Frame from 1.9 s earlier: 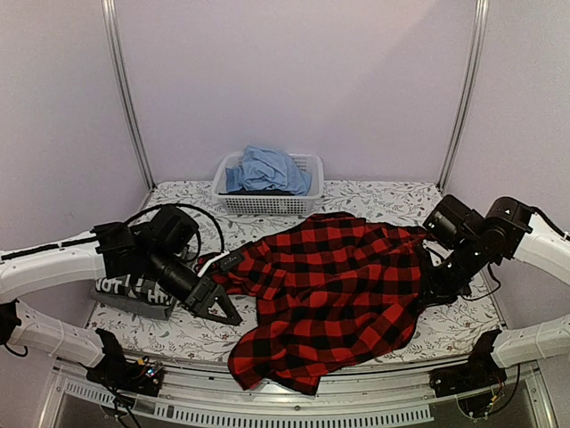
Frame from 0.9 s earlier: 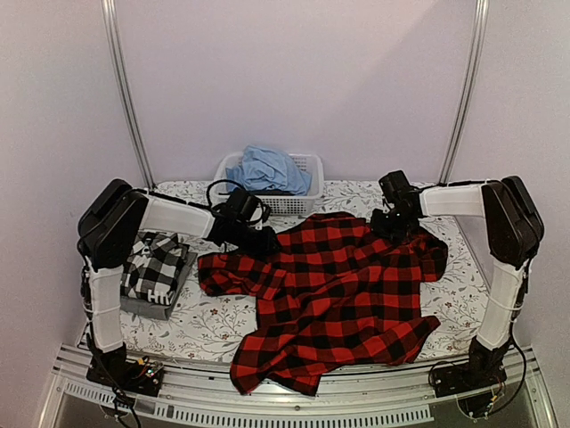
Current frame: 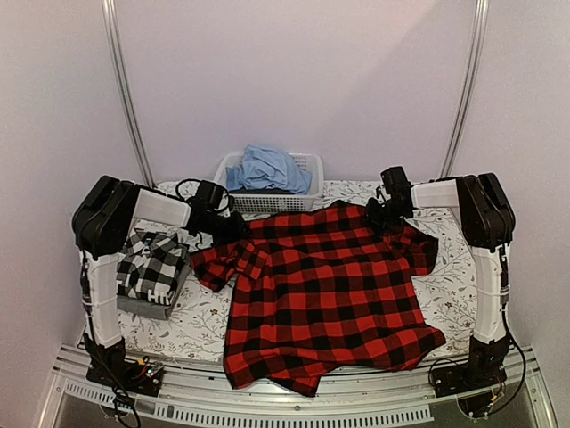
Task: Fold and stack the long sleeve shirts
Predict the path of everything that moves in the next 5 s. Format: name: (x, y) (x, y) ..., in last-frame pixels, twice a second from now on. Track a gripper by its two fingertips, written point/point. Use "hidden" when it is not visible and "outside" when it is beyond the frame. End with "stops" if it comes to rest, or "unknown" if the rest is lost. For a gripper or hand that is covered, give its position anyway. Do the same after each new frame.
robot's left gripper: (241, 237)/(249, 233) (242, 235)/(251, 231) (244, 226)/(256, 223) (249, 266)/(257, 265) (236, 271)/(242, 270) (260, 241)/(267, 240) (268, 242)/(274, 241) (273, 237)/(280, 236) (273, 227)/(282, 226) (270, 231)/(281, 230) (272, 256)/(282, 256)
robot's right gripper: (362, 221)/(368, 224) (363, 206)/(375, 210) (360, 220)/(370, 223) (353, 237)/(362, 239) (350, 237)/(359, 239) (349, 234)/(357, 236) (349, 228)/(357, 231) (352, 220)/(364, 224) (377, 200)/(397, 206) (406, 235)/(424, 243) (406, 238)/(421, 246)

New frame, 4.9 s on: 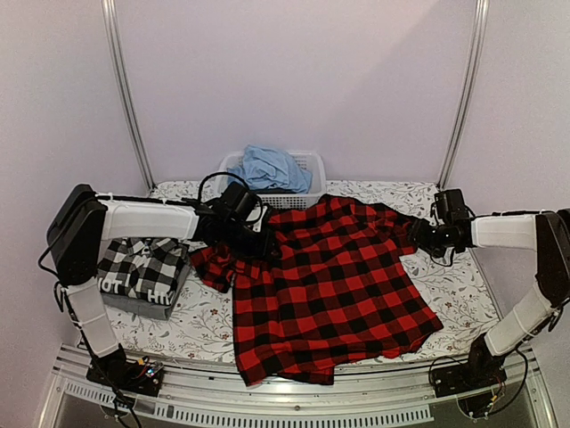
robot's right gripper: (407, 236)/(422, 245) (400, 238)/(412, 245) (397, 245)/(408, 251) (402, 246)/(412, 251) (406, 249)/(408, 249) (420, 246)/(420, 246) (423, 205)/(423, 205) (384, 194)/(384, 194) (386, 234)/(392, 237) (365, 236)/(389, 237) (354, 255)/(376, 253)

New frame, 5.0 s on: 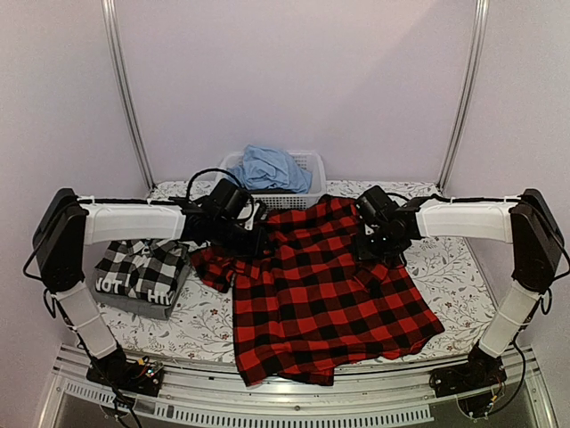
red and black plaid shirt: (314, 287) (314, 287) (314, 287) (314, 287) (315, 288) (316, 288) (315, 291) (313, 297) stops
robot's left gripper: (264, 254)/(273, 253) (227, 260)/(237, 259) (206, 270)/(217, 269) (248, 253)/(258, 252) (254, 268)/(264, 267) (273, 278)/(283, 278) (260, 301)/(270, 301) (262, 282)/(273, 283) (291, 246)/(302, 246) (306, 235)/(316, 231) (312, 238)/(317, 235)
robot's right gripper: (354, 255)/(376, 253) (354, 253)/(375, 252) (364, 254)/(385, 253) (356, 271)/(377, 269) (365, 283)/(373, 283) (384, 280)/(385, 280) (379, 324)/(379, 324) (380, 280)/(380, 280) (337, 239)/(337, 239) (320, 240)/(320, 240) (316, 244)/(317, 244)

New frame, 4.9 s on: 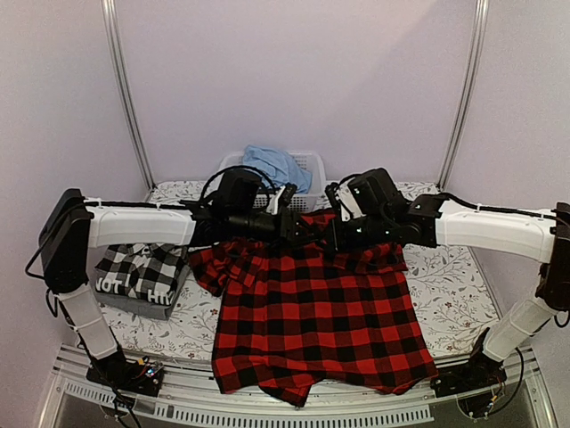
red and black plaid shirt: (312, 300) (312, 300) (312, 300) (311, 300) (311, 300) (311, 300) (311, 299) (316, 295) (321, 292) stops
robot's left gripper: (311, 239)/(318, 235) (312, 236)/(312, 236) (297, 238)/(297, 238) (275, 236)/(275, 236) (265, 256)/(265, 256) (260, 254)/(260, 254) (256, 251)/(256, 251) (264, 233)/(264, 233) (263, 233)/(263, 233) (263, 235)/(263, 235) (262, 238)/(262, 238)
robot's right gripper: (317, 243)/(317, 243) (312, 245)/(319, 245) (326, 236)/(344, 237) (362, 207)/(381, 212) (350, 204)/(368, 207) (362, 217)/(377, 220) (366, 223)/(368, 223) (373, 209)/(377, 211) (360, 212)/(374, 214) (328, 267)/(340, 263) (293, 334)/(301, 327)

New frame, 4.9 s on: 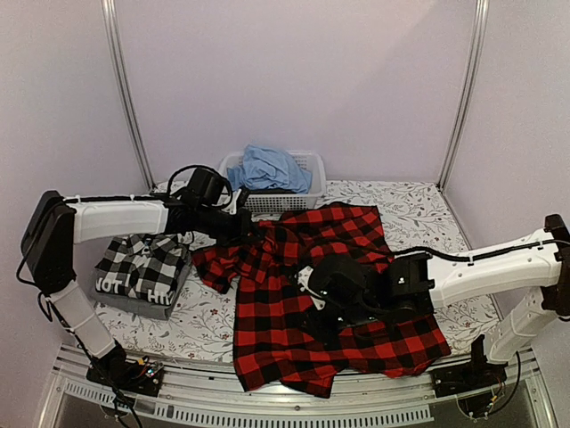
robot's right gripper: (298, 326)/(307, 319) (275, 358)/(281, 352) (272, 384)/(280, 375) (271, 376)/(277, 369) (271, 379)/(282, 368) (272, 374)/(274, 371) (268, 377)/(275, 370) (270, 382)/(279, 372) (270, 373)/(270, 372) (268, 381)/(277, 371) (271, 379)/(276, 374)

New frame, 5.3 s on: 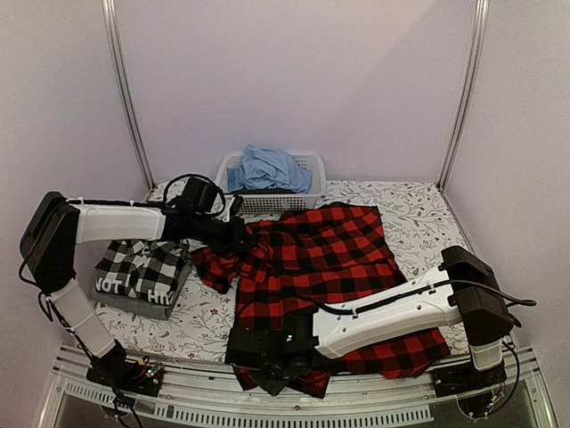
red and black plaid shirt: (321, 293) (321, 294) (320, 295) (318, 293) (308, 291) (305, 291) (305, 291) (305, 290) (305, 290) (305, 290) (300, 286)
robot's left gripper: (256, 244)/(256, 244) (256, 244)/(256, 244) (256, 242)/(256, 242) (260, 208)/(260, 208) (224, 172)/(224, 172) (213, 173)/(213, 173) (215, 172)/(215, 172) (216, 170)/(216, 170) (217, 167)/(217, 167) (218, 165)/(218, 165) (220, 151)/(220, 151)
robot's right gripper: (271, 372)/(271, 372) (264, 381)/(264, 381) (274, 368)/(289, 357) (367, 322)/(385, 320) (390, 315)/(409, 315) (391, 328)/(409, 325) (405, 353)/(423, 347) (413, 354)/(417, 353) (405, 356)/(423, 349) (409, 356)/(420, 351) (392, 342)/(392, 342)

